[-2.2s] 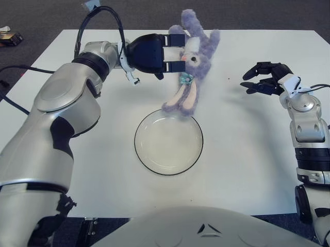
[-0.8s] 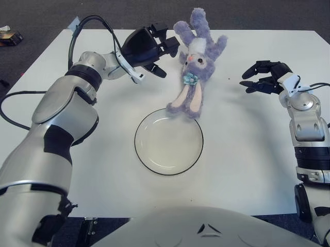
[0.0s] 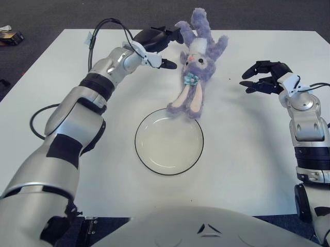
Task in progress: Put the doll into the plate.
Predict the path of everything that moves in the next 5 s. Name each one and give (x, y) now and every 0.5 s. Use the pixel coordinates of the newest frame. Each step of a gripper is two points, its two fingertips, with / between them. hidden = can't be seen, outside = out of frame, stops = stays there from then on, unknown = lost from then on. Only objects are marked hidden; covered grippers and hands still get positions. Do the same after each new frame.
purple plush rabbit doll: (199, 62) (199, 62) (199, 62) (207, 62) (213, 64) (213, 64) (214, 63) (216, 63) (212, 61) (209, 60) (208, 60)
left gripper: (176, 66)/(182, 43) (188, 62)/(186, 41) (205, 65)/(196, 51) (222, 67)/(207, 52) (229, 73)/(214, 55) (227, 77)/(212, 53) (224, 83)/(213, 52) (221, 92)/(218, 53) (202, 91)/(211, 56) (184, 91)/(204, 59) (177, 89)/(198, 59)
right gripper: (239, 83)/(242, 78) (239, 83)/(242, 78) (239, 83)/(242, 78) (241, 85)/(243, 79) (243, 86)/(245, 80) (245, 85)/(247, 80) (246, 85)/(249, 79) (247, 84)/(251, 79) (250, 83)/(253, 78) (252, 83)/(255, 78) (248, 72)/(253, 64)

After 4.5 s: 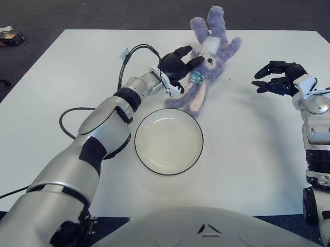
left gripper: (184, 91)/(204, 59) (177, 89)/(198, 59) (170, 88)/(192, 59) (167, 87)/(189, 59) (168, 87)/(191, 60) (172, 87)/(193, 60) (183, 87)/(199, 61) (186, 89)/(196, 65) stops
right gripper: (252, 83)/(255, 78) (248, 72)/(253, 64) (244, 61)/(251, 51) (237, 55)/(244, 40) (226, 57)/(230, 35) (220, 65)/(222, 40) (217, 70)/(218, 43) (214, 78)/(213, 49) (216, 81)/(212, 51) (220, 76)/(215, 52) (222, 75)/(218, 56)

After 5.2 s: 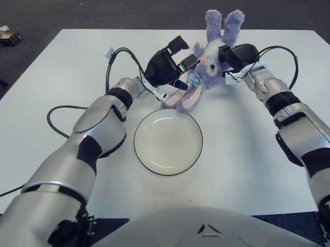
purple plush rabbit doll: (213, 63) (207, 60) (205, 59) (205, 59) (205, 59) (205, 59) (205, 59) (205, 59) (205, 59) (203, 59) (201, 59)
left gripper: (188, 88)/(199, 63) (187, 86)/(196, 62) (189, 85)/(197, 61) (190, 83)/(196, 59) (191, 82)/(196, 58) (191, 81)/(196, 58) (191, 73)/(192, 50) (190, 64)/(187, 40) (189, 57)/(184, 31) (177, 55)/(171, 32) (164, 52)/(157, 32)
right gripper: (223, 75)/(219, 58) (221, 83)/(223, 73) (226, 87)/(228, 78) (232, 93)/(235, 83) (232, 90)/(235, 79) (232, 88)/(236, 75) (225, 86)/(224, 65) (217, 85)/(210, 55) (212, 84)/(203, 54) (207, 85)/(197, 53) (202, 86)/(191, 52)

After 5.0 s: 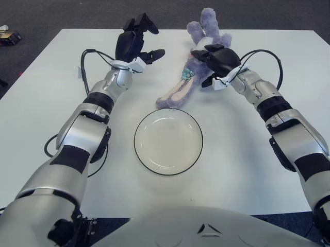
purple plush rabbit doll: (201, 59) (200, 59) (199, 59) (199, 59) (202, 59) (206, 59) (204, 58) (195, 57) (183, 55) (180, 55) (179, 56)
left gripper: (164, 52)/(157, 32) (163, 48)/(156, 30) (162, 45)/(154, 28) (161, 45)/(153, 29) (162, 46)/(154, 30) (160, 47)/(153, 32) (158, 51)/(151, 36) (158, 56)/(148, 36) (158, 62)/(145, 33) (162, 69)/(150, 38) (165, 77)/(165, 45)
right gripper: (202, 86)/(191, 52) (200, 87)/(190, 53) (199, 87)/(188, 53) (198, 87)/(188, 53) (197, 85)/(191, 55) (198, 84)/(194, 57) (193, 80)/(194, 56) (187, 72)/(192, 53) (181, 63)/(189, 48) (177, 62)/(185, 48) (176, 63)/(184, 49)

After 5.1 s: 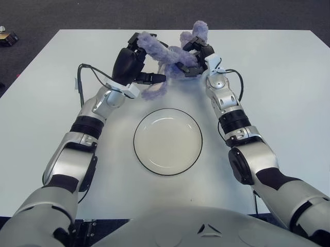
left gripper: (166, 78)/(168, 46) (162, 80)/(164, 44) (148, 61)/(138, 24) (125, 45)/(105, 15) (102, 29)/(73, 5) (113, 36)/(87, 9) (147, 59)/(131, 22) (154, 69)/(149, 28) (159, 80)/(163, 32) (163, 90)/(174, 36) (163, 81)/(176, 31)
right gripper: (176, 64)/(184, 49) (175, 64)/(183, 49) (175, 64)/(183, 49) (175, 65)/(183, 50) (175, 66)/(183, 51) (176, 66)/(183, 51) (176, 65)/(183, 51) (176, 67)/(183, 53) (175, 67)/(181, 53) (174, 65)/(180, 52) (173, 68)/(179, 54)

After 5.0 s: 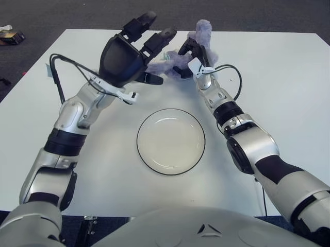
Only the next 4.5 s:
purple plush rabbit doll: (184, 56) (185, 58) (186, 58) (186, 59) (188, 59) (191, 59) (194, 59) (196, 57) (197, 57) (199, 57)
left gripper: (163, 81)/(176, 31) (164, 78)/(177, 31) (161, 76)/(168, 36) (158, 74)/(159, 40) (161, 76)/(159, 45) (169, 79)/(164, 50) (174, 83)/(172, 52) (174, 86)/(173, 54) (172, 86)/(169, 55) (170, 86)/(167, 56)
right gripper: (173, 68)/(179, 54) (173, 73)/(176, 59) (173, 74)/(176, 60) (174, 76)/(176, 62) (175, 76)/(177, 61) (177, 75)/(180, 60) (179, 74)/(182, 59) (179, 72)/(182, 58) (180, 71)/(183, 57) (181, 69)/(184, 56)

